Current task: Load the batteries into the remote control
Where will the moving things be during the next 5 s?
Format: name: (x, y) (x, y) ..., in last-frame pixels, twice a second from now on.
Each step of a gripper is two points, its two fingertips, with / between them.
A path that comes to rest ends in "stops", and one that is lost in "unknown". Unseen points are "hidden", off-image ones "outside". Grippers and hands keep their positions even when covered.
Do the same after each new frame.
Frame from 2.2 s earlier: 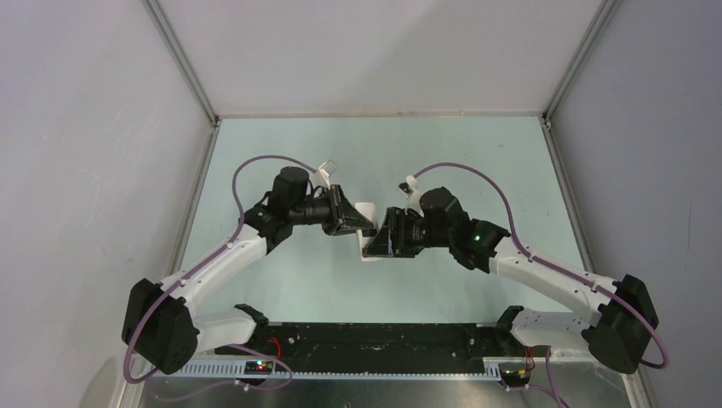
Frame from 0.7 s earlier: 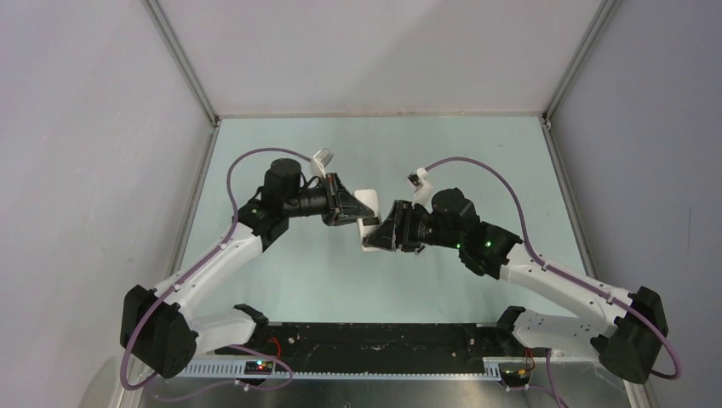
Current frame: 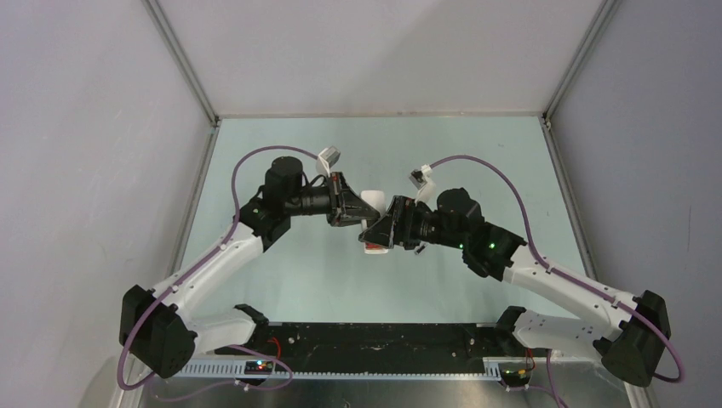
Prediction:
robot's right gripper: (360, 236)/(376, 236) (364, 234)/(377, 234) (369, 239)/(376, 238) (368, 240)/(376, 239) (367, 241)/(375, 239) (369, 242)/(376, 240) (370, 241)/(376, 238) (373, 240)/(380, 241) (377, 231)/(382, 234) stops

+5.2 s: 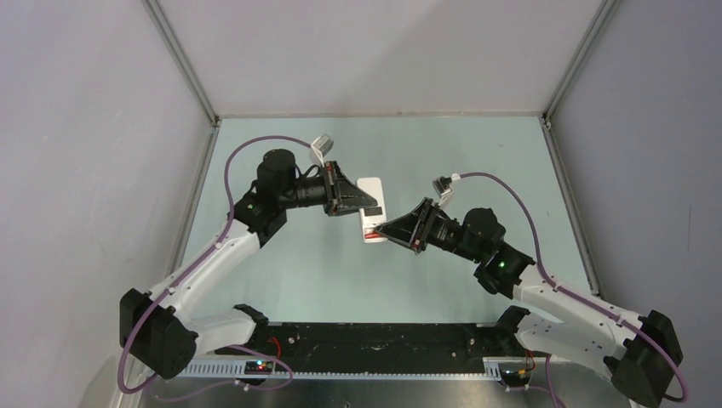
white remote control: (372, 210) (369, 207) (359, 200) (355, 196) (352, 193) (351, 194) (349, 193) (346, 193) (345, 200) (347, 214) (348, 228)
red battery: (375, 236) (372, 232) (363, 226) (361, 222) (359, 219) (359, 220) (357, 219) (355, 219) (353, 225) (352, 238) (350, 251)
robot's left gripper: (375, 203)/(376, 201) (372, 200)/(373, 198) (362, 192)/(364, 192) (355, 186)/(357, 187) (354, 185)/(356, 185) (355, 186)/(357, 187) (353, 185)/(355, 185) (346, 184)/(348, 184) (345, 183)/(347, 183) (346, 187)/(348, 187) (352, 215)/(353, 219)
robot's right gripper: (376, 228)/(378, 230) (376, 228)/(377, 229) (375, 222)/(382, 230) (371, 209)/(377, 218) (362, 215)/(365, 220) (360, 215)/(363, 220) (358, 214)/(360, 217) (358, 212)/(358, 215) (360, 211)/(362, 217) (385, 212)/(393, 223) (404, 222)/(418, 231)

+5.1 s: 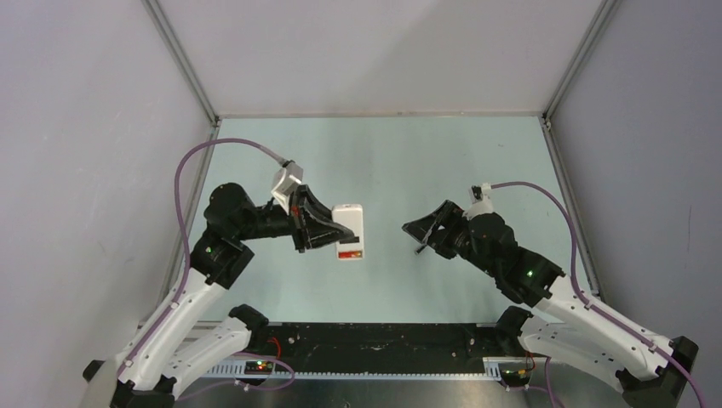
white remote control: (349, 232) (347, 237) (340, 199) (328, 183) stops
red battery: (350, 255) (347, 258) (348, 221) (341, 204) (341, 205) (342, 205) (342, 206) (342, 207) (340, 206) (341, 210) (348, 257)
robot's left gripper: (354, 227)/(355, 230) (353, 238)/(353, 242) (341, 188)/(343, 190) (330, 175)/(333, 176) stops
robot's right gripper: (405, 225)/(420, 234) (404, 229)/(420, 238) (378, 220)/(391, 229) (365, 195)/(375, 207) (356, 197)/(364, 205) (353, 199)/(357, 203) (348, 200)/(353, 205) (346, 201)/(349, 205) (345, 199)/(348, 202) (344, 194)/(350, 203) (351, 186)/(362, 204)

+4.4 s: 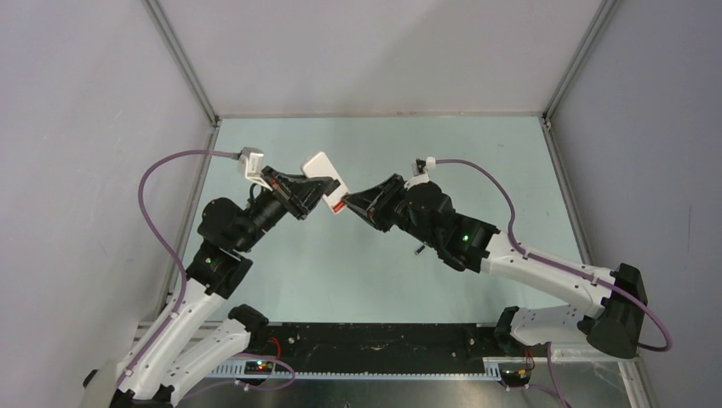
white remote control: (326, 183) (329, 183) (322, 191) (305, 195) (287, 199) (280, 199) (271, 200) (269, 202) (274, 203) (311, 206) (334, 218)
red battery: (341, 204) (347, 251) (341, 270) (339, 273) (340, 274) (340, 275) (340, 275) (340, 275) (341, 274) (357, 255) (360, 253)
robot's left gripper: (329, 176)/(331, 177) (329, 175)/(332, 176) (320, 184)/(324, 184) (302, 190)/(305, 189) (284, 192)/(288, 191) (279, 193)/(282, 192) (267, 195)/(271, 194) (264, 197)/(268, 195) (269, 197)/(273, 196) (311, 200)/(314, 200) (344, 212)/(346, 213)
robot's right gripper: (345, 197)/(348, 201) (350, 188)/(362, 205) (369, 208)/(386, 217) (336, 266)/(349, 258) (329, 270)/(335, 265) (329, 270)/(337, 263) (334, 277)/(341, 270) (335, 274)/(340, 270) (338, 269)/(338, 269) (356, 251)/(356, 251) (365, 253)/(365, 253)

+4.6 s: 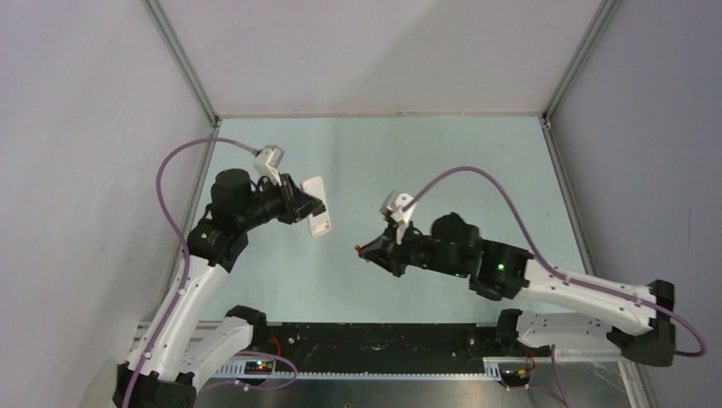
white remote control: (317, 206) (337, 220) (352, 232) (354, 237) (355, 241) (355, 241) (356, 241) (357, 239) (358, 237) stops
red battery: (360, 251) (360, 253) (356, 258) (352, 262) (349, 267) (348, 267) (350, 266) (351, 265) (352, 263) stops
robot's left gripper: (317, 200)/(320, 201) (347, 214)/(349, 215) (357, 227)/(358, 227) (361, 232)/(362, 232) (361, 237)/(362, 237) (361, 237)/(362, 237) (361, 237)/(363, 237) (361, 235)/(363, 235) (362, 234)/(364, 233) stops
robot's right gripper: (360, 250)/(360, 250) (364, 253)/(364, 253) (357, 258)/(357, 258) (346, 266)/(346, 266) (346, 263)/(346, 263) (344, 264)/(344, 264) (347, 265)/(347, 265) (347, 267)/(348, 260) (346, 272)/(349, 257) (345, 272)/(361, 236) (368, 237)/(397, 231)

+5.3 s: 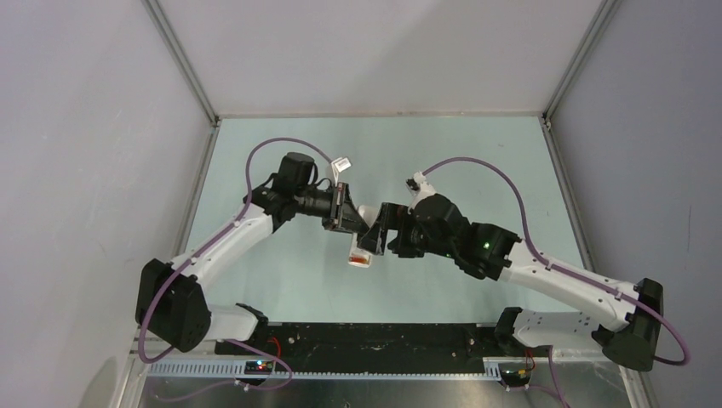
white remote control: (364, 237) (365, 232) (365, 227) (365, 225) (365, 225) (364, 224) (362, 223) stops
red battery: (359, 260) (360, 255) (361, 249) (362, 248) (361, 248) (360, 248) (359, 246) stops
robot's left gripper: (369, 232)/(370, 232) (369, 229)/(371, 228) (370, 223)/(371, 222) (370, 223)/(371, 222) (369, 223)/(371, 222) (369, 222)/(371, 222) (366, 219)/(368, 218) stops
robot's right gripper: (359, 243)/(387, 245) (351, 246)/(377, 251) (352, 250)/(372, 253) (353, 250)/(370, 253) (355, 251)/(369, 253) (355, 250)/(369, 253) (353, 248)/(367, 249) (352, 245)/(364, 247) (351, 244)/(363, 246) (348, 244)/(365, 245) (350, 243)/(373, 244)

